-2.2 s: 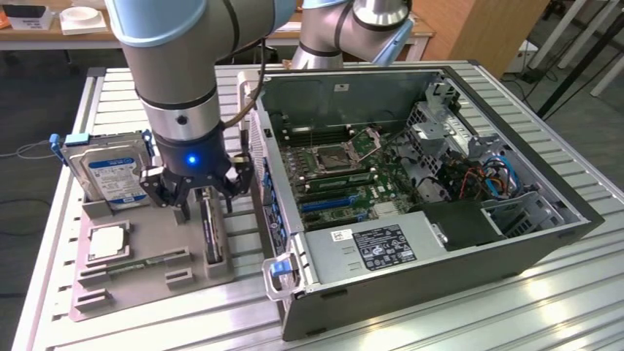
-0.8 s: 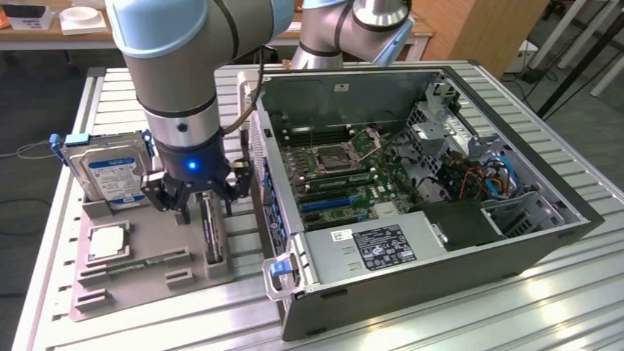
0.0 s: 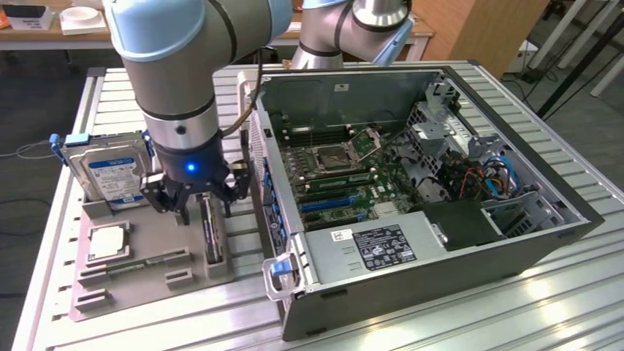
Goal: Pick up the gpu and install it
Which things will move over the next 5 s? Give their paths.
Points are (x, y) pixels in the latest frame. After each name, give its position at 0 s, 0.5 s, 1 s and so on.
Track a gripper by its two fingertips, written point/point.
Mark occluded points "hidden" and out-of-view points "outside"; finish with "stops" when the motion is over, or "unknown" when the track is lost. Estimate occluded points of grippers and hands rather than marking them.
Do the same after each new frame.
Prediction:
gripper: (227, 215)/(190, 222) (226, 216)/(189, 222) (226, 216)/(189, 223) (226, 216)/(189, 223) (226, 216)/(189, 223) (224, 217)/(192, 223) (222, 218)/(194, 223) (222, 218)/(194, 223) (219, 219)/(197, 223) stops

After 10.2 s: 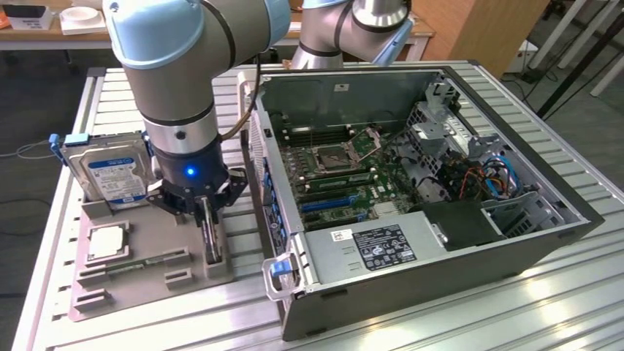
graphics card: (210, 227) (210, 227) (209, 226) (209, 225) (208, 222) (206, 219) (205, 215) (204, 212) (203, 208) (201, 203) (198, 198)
gripper: (215, 221)/(202, 223) (215, 221)/(202, 223) (215, 221)/(202, 223) (215, 219)/(202, 221) (214, 216)/(201, 218) (213, 211)/(200, 213) (213, 207)/(199, 209) (212, 205)/(198, 207) (210, 203)/(196, 205) (208, 199)/(194, 201) (206, 193)/(191, 195)

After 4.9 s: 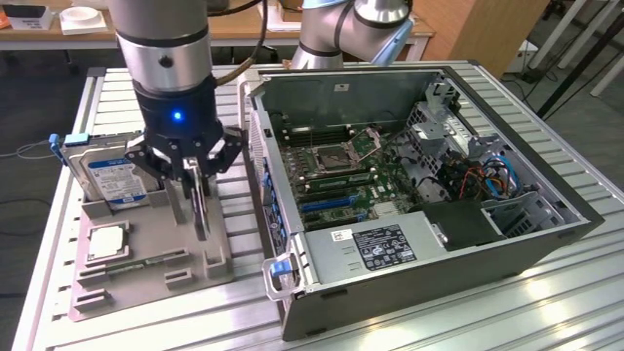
graphics card: (199, 199) (197, 192) (196, 185) (197, 178) (197, 170) (199, 163) (203, 158) (208, 154) (215, 151) (223, 146) (232, 142)
gripper: (206, 194)/(191, 196) (203, 189)/(188, 191) (204, 183)/(188, 185) (206, 176)/(190, 178) (206, 169)/(189, 170) (208, 163)/(191, 164) (211, 159)/(195, 160) (216, 155)/(199, 156) (221, 152)/(205, 153) (229, 148)/(212, 150) (237, 145)/(221, 146)

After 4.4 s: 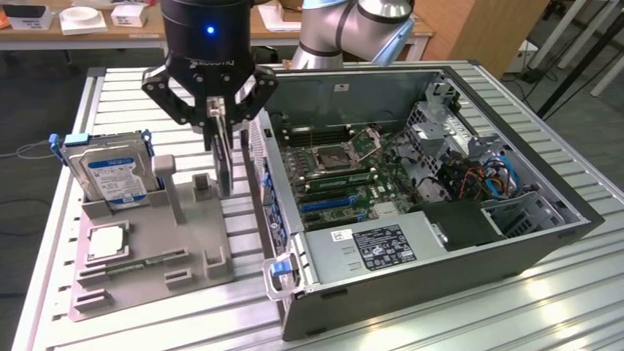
graphics card: (221, 147) (230, 143) (238, 139) (246, 136) (250, 134) (253, 132) (257, 131) (261, 129) (265, 128) (269, 127) (273, 126)
gripper: (227, 149)/(211, 150) (236, 146)/(219, 147) (244, 143)/(228, 144) (249, 139)/(233, 140) (254, 136)/(238, 138) (258, 135)/(241, 136) (262, 134)/(246, 135) (267, 133)/(251, 133) (270, 132)/(254, 132) (273, 131)/(257, 131) (277, 130)/(261, 130)

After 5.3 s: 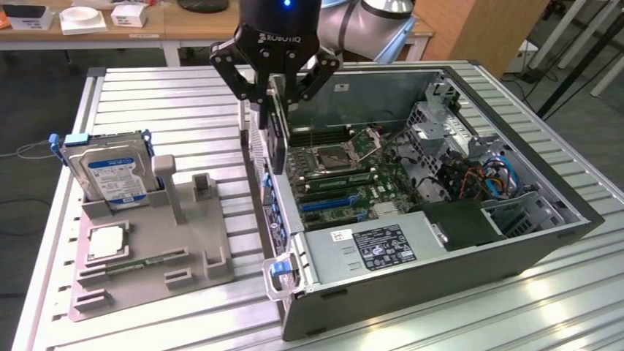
graphics card: (275, 125) (280, 124) (286, 124) (292, 123) (305, 122) (316, 121) (327, 121) (332, 119) (337, 118) (343, 118) (347, 118)
gripper: (279, 129)/(263, 129) (284, 128)/(268, 128) (288, 127)/(272, 127) (293, 126)/(278, 126) (305, 125)/(290, 125) (317, 123)/(302, 123) (326, 122)/(311, 121) (331, 119)/(316, 118) (335, 118)/(321, 118) (339, 117)/(325, 118) (347, 117)/(333, 117)

